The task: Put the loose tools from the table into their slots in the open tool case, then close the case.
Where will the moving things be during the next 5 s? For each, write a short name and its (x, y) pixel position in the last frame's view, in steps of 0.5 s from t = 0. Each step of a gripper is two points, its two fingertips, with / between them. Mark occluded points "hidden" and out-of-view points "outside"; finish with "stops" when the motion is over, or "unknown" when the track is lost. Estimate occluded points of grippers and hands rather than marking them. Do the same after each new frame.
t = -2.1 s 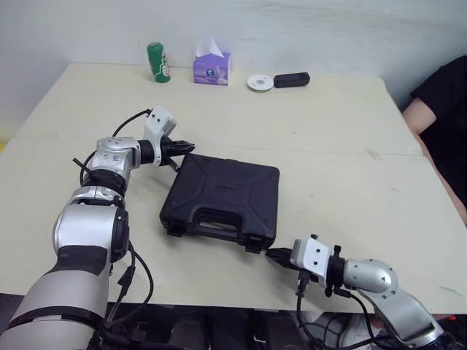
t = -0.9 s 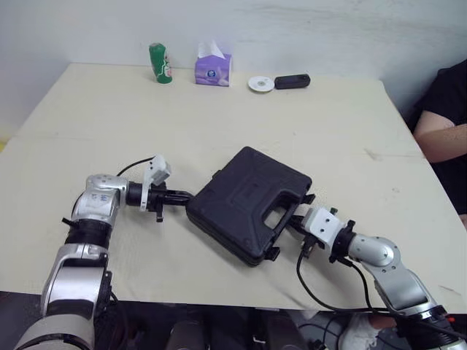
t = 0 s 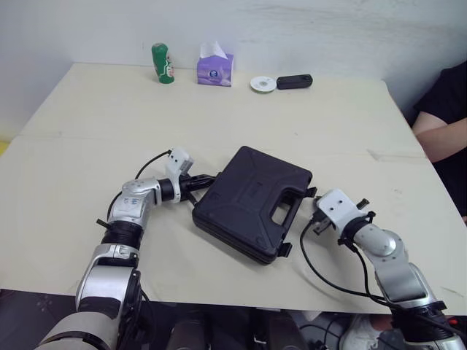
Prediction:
black plastic tool case: (253, 204) (240, 208) (231, 213) (223, 218) (222, 219) (221, 220) (220, 220) (217, 221) (215, 221) (212, 221) (207, 224)
left gripper: (217, 177)/(217, 181) (205, 183)/(205, 187) (198, 168)/(198, 171) (192, 145)/(192, 149) (218, 159)/(218, 163) (245, 173)/(243, 177) (265, 185)/(263, 189) (260, 187)/(258, 190) (256, 188)/(254, 191) (252, 188)/(251, 192) (248, 189)/(247, 193)
right gripper: (312, 200)/(315, 197) (288, 203)/(290, 200) (287, 208)/(289, 205) (296, 214)/(297, 211) (292, 212)/(294, 208) (288, 209)/(290, 205) (282, 207)/(284, 203) (273, 204)/(274, 201) (266, 200)/(268, 196) (264, 194)/(266, 191) (259, 195)/(260, 192)

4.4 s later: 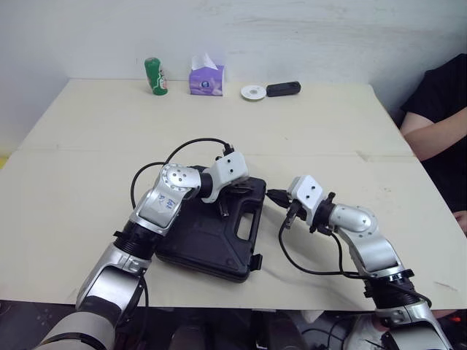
black plastic tool case: (213, 221) (208, 223) (203, 225) (201, 226) (204, 225) (208, 223) (210, 222) stops
left gripper: (253, 188)/(252, 192) (249, 189)/(248, 192) (245, 190)/(244, 193) (245, 191)/(244, 195) (251, 193)/(250, 197) (254, 205)/(253, 209) (252, 224)/(251, 228) (245, 243)/(244, 247) (238, 254)/(237, 259) stops
right gripper: (266, 194)/(267, 190) (260, 195)/(261, 191) (254, 196)/(255, 192) (251, 197)/(253, 193) (256, 201)/(257, 197) (267, 212)/(269, 209) (281, 227)/(282, 223) (282, 250)/(283, 246) (266, 270)/(266, 266) (256, 266)/(256, 262) (253, 265)/(253, 261)

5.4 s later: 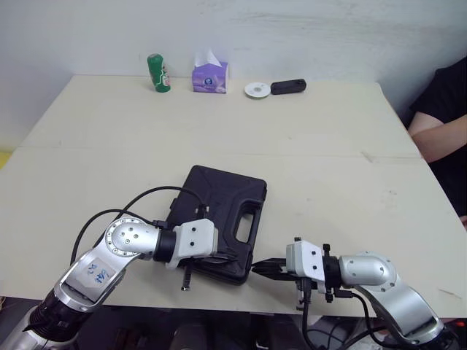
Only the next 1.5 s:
left gripper: (238, 255)/(237, 260) (222, 241)/(221, 246) (206, 227)/(206, 233) (190, 214)/(190, 219)
right gripper: (251, 270)/(252, 265) (269, 257)/(269, 253) (286, 245)/(287, 240) (304, 233)/(304, 228)

